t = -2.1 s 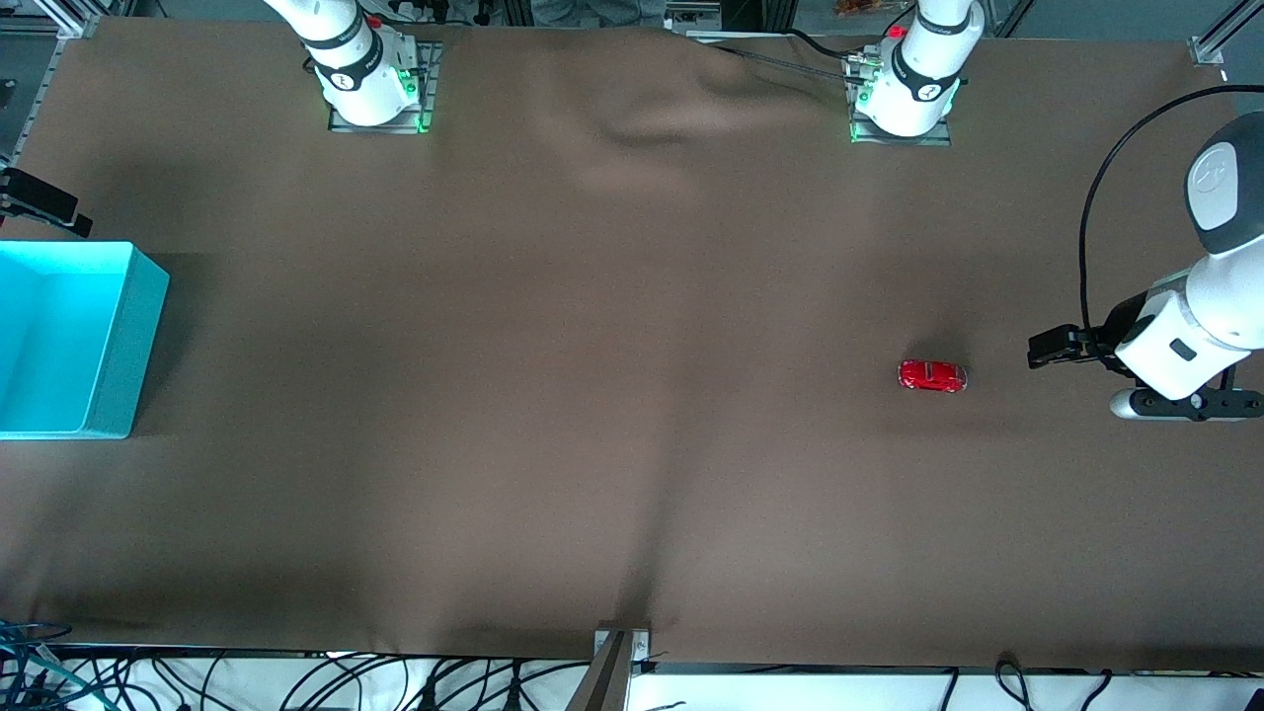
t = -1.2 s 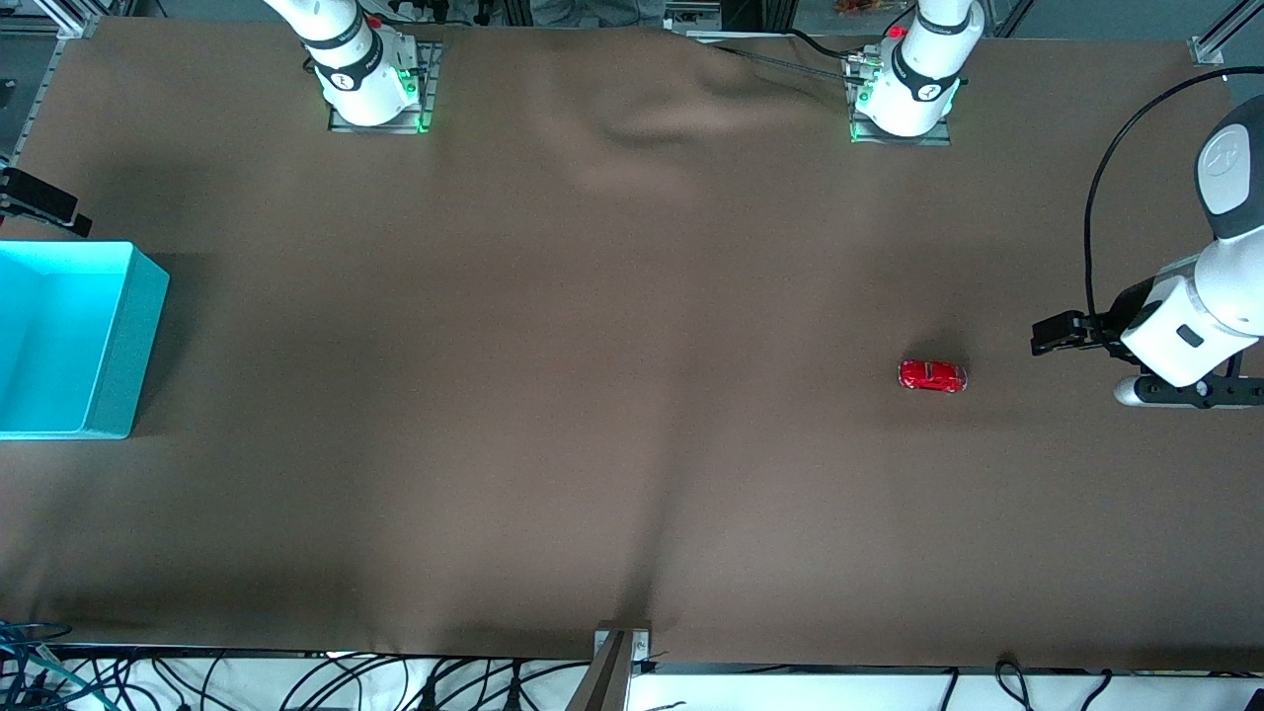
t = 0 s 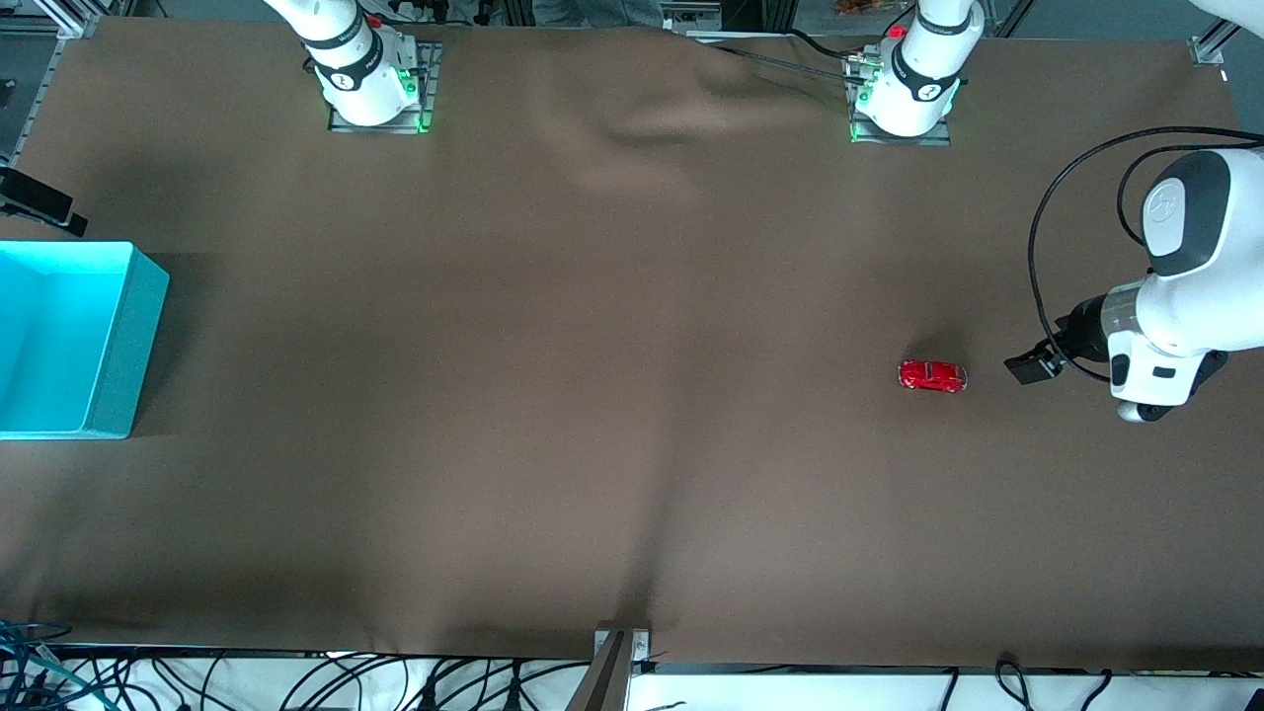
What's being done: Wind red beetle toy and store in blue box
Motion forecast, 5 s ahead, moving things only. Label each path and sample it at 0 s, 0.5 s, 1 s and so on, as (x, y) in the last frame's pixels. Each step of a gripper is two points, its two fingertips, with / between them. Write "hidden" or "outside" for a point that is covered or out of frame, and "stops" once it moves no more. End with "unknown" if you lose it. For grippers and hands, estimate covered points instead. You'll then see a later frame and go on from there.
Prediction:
red beetle toy car: (932, 375) (932, 375) (932, 375) (932, 375) (932, 375) (932, 375) (932, 373) (917, 372) (879, 380) (842, 388) (845, 392)
right gripper: (1013, 375)/(1007, 363) (1011, 397)/(997, 379) (982, 407)/(970, 387) (956, 408)/(947, 368) (947, 402)/(941, 361) (941, 398)/(938, 357) (937, 392)/(936, 357) (922, 388)/(922, 360) (886, 395)/(886, 366) (850, 404)/(850, 374) (852, 408)/(852, 378)

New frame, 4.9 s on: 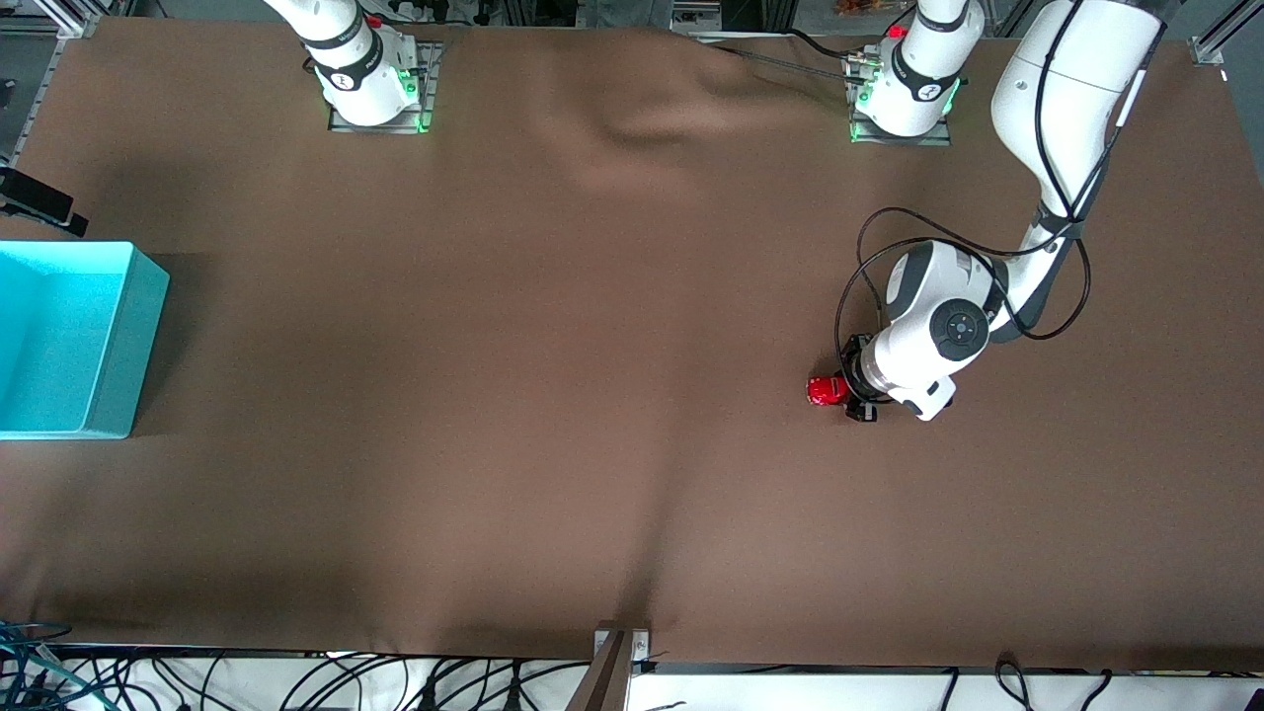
red beetle toy car: (837, 391) (875, 395) (911, 398) (948, 401) (971, 402) (980, 403) (978, 403) (816, 375) (527, 301) (304, 252) (137, 220)
right gripper: (845, 407)/(845, 377) (883, 411)/(883, 381) (919, 414)/(919, 384) (956, 416)/(956, 387) (979, 418)/(979, 388) (991, 420)/(991, 387) (993, 425)/(993, 383) (997, 440)/(995, 389) stops

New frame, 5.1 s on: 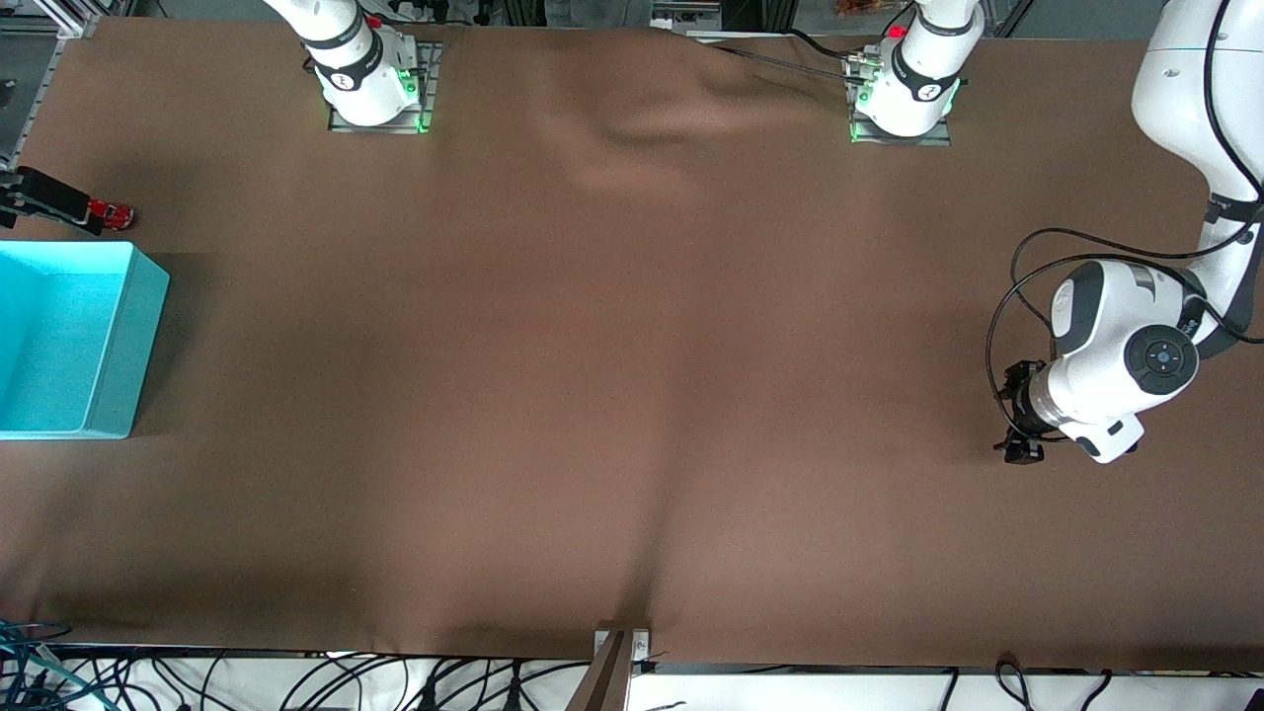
red beetle toy car: (103, 213) (18, 201) (18, 201) (18, 201) (18, 201) (18, 201) (18, 201) (18, 201) hidden hidden hidden
right gripper: (995, 446)/(995, 395) (991, 446)/(991, 395) (991, 446)/(991, 395) (997, 446)/(1000, 401) (1014, 436)/(1015, 408) (1041, 411)/(1035, 398) (1057, 379)/(1054, 369) (1064, 340)/(1064, 328) (1067, 306)/(1070, 292) (1022, 288)/(1028, 274) (1016, 279)/(1036, 271)

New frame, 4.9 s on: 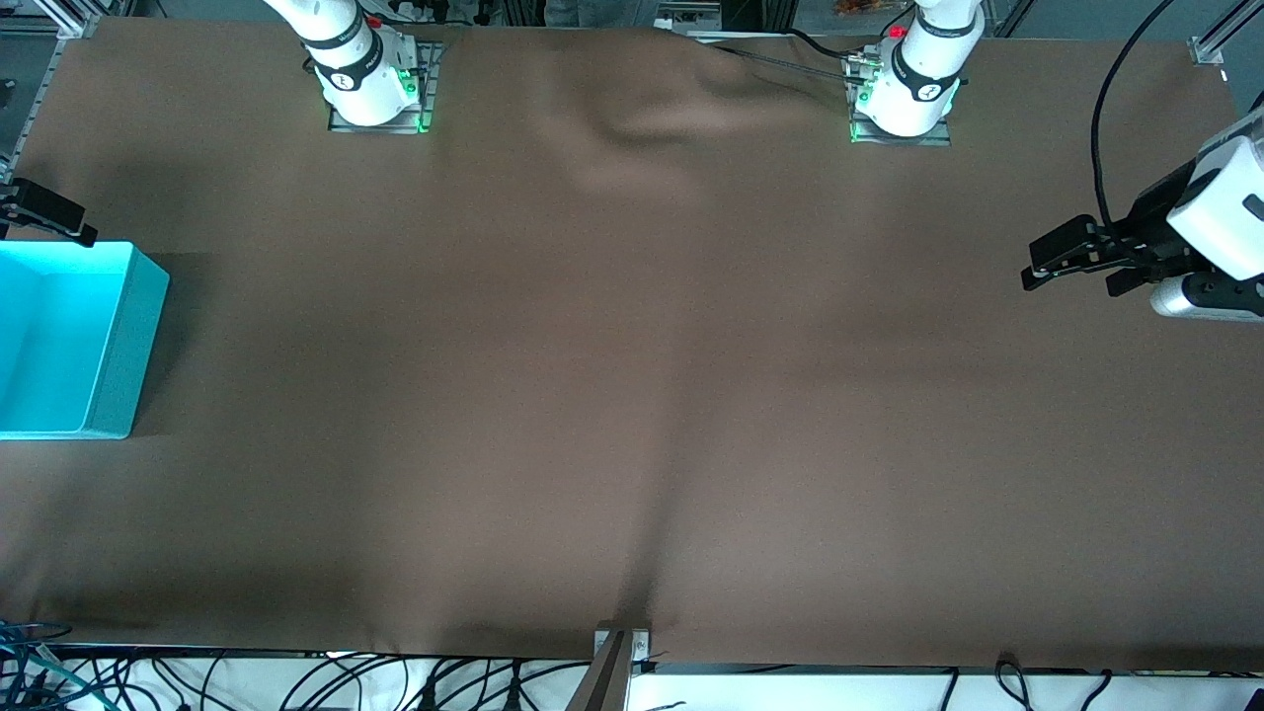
left gripper: (95, 241)/(85, 233) (95, 241)/(85, 233) (95, 241)/(85, 233) (87, 239)/(77, 231) (87, 235)/(77, 227) (65, 219)/(55, 213) outside outside outside outside outside
right gripper: (1025, 284)/(1031, 271) (978, 255)/(1059, 271) (1019, 202)/(1106, 215) (986, 192)/(1069, 209) (966, 203)/(1039, 221) (977, 190)/(1051, 199) (1045, 190)/(1124, 188) (1072, 229)/(1149, 221) (1070, 237)/(1145, 231) stops

